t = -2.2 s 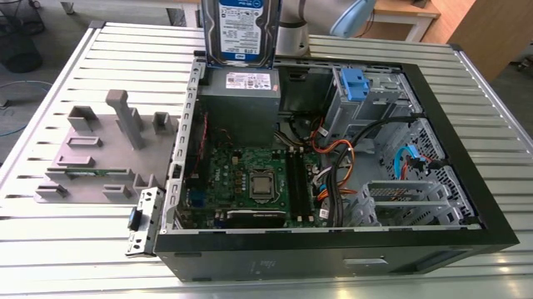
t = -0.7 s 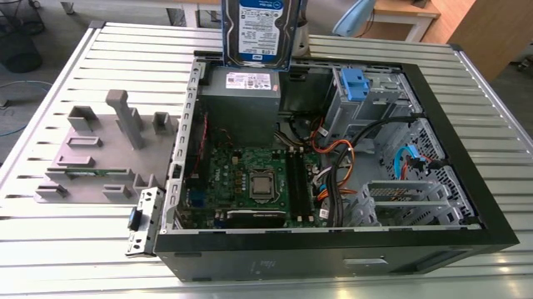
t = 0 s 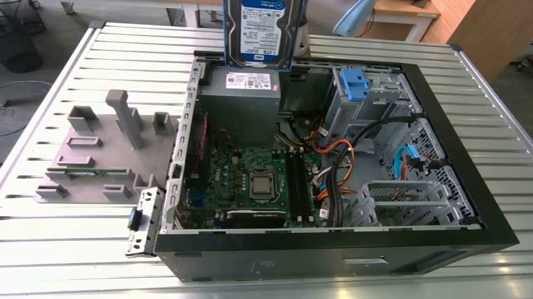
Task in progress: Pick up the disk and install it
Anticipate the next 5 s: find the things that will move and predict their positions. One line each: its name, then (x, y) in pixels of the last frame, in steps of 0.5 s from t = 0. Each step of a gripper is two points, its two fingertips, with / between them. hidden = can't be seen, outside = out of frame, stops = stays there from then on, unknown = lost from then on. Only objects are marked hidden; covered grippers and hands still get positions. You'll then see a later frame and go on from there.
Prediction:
hard disk in blue caddy: (261, 21) (261, 22) (262, 23) (262, 26) (262, 28) (262, 30) (262, 33) (263, 36) (263, 38) stops
black robot gripper: outside outside outside outside outside (264, 6)/(264, 3) (265, 9)/(265, 5) (265, 12)/(265, 7) (265, 15)/(265, 10) stops

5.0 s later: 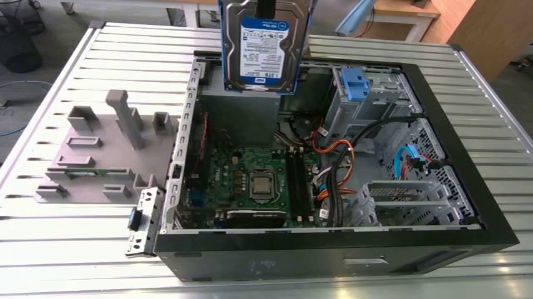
hard disk in blue caddy: (264, 42) (264, 44) (264, 47) (264, 50) (264, 55) (265, 58) (265, 59) (266, 60) stops
black robot gripper: (266, 18)/(266, 13) (266, 21)/(266, 16) (266, 24)/(266, 20) (266, 28)/(266, 23) (266, 32)/(266, 27) (267, 35)/(267, 30) (268, 37)/(268, 32) (269, 37)/(269, 32) (271, 38)/(271, 33) stops

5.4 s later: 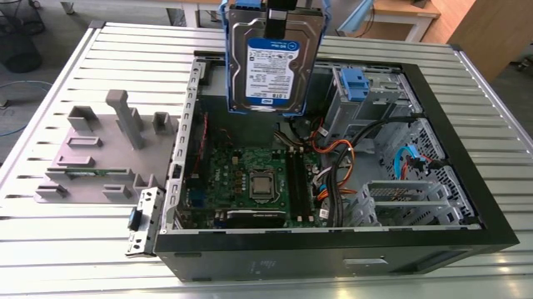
hard disk in blue caddy: (272, 61) (273, 61) (274, 61) (275, 61) (278, 61) (280, 61) (281, 62) (281, 62) stops
black robot gripper: (275, 38)/(275, 33) (276, 38)/(276, 33) (277, 38)/(277, 33) (279, 38)/(279, 33) (282, 39)/(282, 34) (284, 39)/(284, 34) (285, 39)/(285, 34) (286, 40)/(285, 35) stops

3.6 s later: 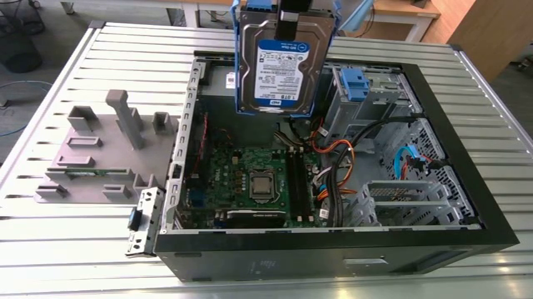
hard disk in blue caddy: (281, 62) (281, 64) (282, 65) (282, 66) (282, 68) (282, 69) (282, 69) (282, 70) (283, 73) (283, 76) (283, 79)
black robot gripper: (286, 40)/(285, 35) (286, 41)/(285, 36) (286, 43)/(285, 38) (286, 44)/(286, 39) (286, 45)/(286, 40) (286, 46)/(286, 41) (286, 47)/(286, 42) (287, 48)/(286, 43) (287, 50)/(286, 45) (287, 54)/(286, 49) (288, 57)/(287, 52)

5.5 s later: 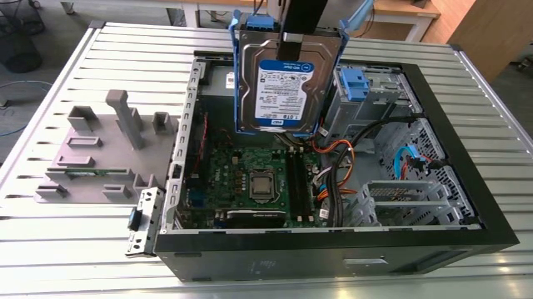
hard disk in blue caddy: (284, 83) (285, 86) (285, 90) (285, 91) (285, 91) (286, 91) (289, 92) (294, 92) (299, 92) (304, 92) (306, 92)
black robot gripper: (288, 61)/(287, 55) (289, 64)/(288, 58) (289, 68)/(288, 62) (289, 69)/(289, 63) (290, 70)/(289, 64) (291, 70)/(290, 64) (295, 70)/(294, 64) (300, 70)/(299, 64) (305, 70)/(304, 65) (310, 71)/(310, 65) (313, 71)/(312, 65)

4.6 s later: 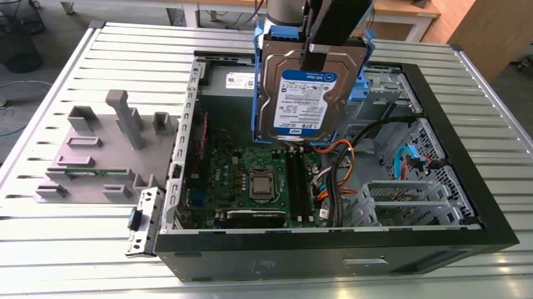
hard disk in blue caddy: (305, 92) (306, 92) (307, 92) (308, 92) (313, 93) (321, 94) (329, 94) (334, 94) (338, 95) (339, 98) (340, 103)
black robot gripper: (311, 71)/(311, 65) (313, 71)/(312, 65) (314, 71)/(314, 65) (316, 71)/(315, 65) (322, 71)/(321, 65) (330, 71)/(329, 65) (340, 71)/(339, 66) (347, 72)/(345, 66) (350, 72)/(348, 66) (351, 76)/(350, 70) (353, 81)/(351, 75)

